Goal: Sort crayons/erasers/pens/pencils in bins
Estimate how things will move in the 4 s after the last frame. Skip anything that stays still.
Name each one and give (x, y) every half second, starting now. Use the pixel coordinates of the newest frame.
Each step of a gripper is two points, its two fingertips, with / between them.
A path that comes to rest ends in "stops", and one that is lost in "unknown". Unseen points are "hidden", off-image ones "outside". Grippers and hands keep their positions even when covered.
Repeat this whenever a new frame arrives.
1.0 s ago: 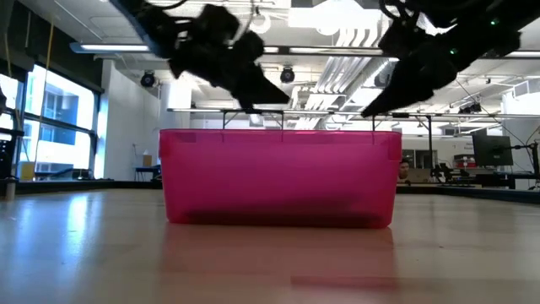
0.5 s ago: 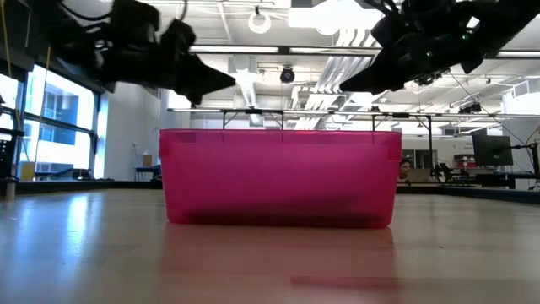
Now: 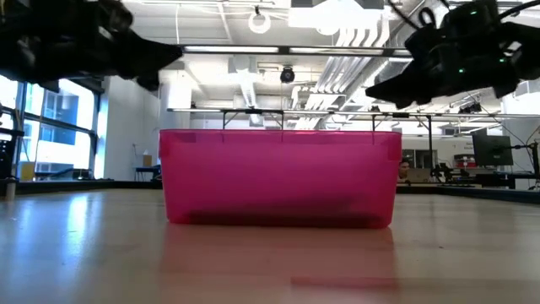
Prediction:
robot's left gripper: (185, 52)/(184, 52) (155, 38)/(155, 38) (144, 43)/(144, 43) (149, 81)/(149, 81) stops
robot's right gripper: (363, 94)/(363, 94) (397, 95)/(397, 95) (409, 91)/(409, 91) (408, 95)/(408, 95) stops

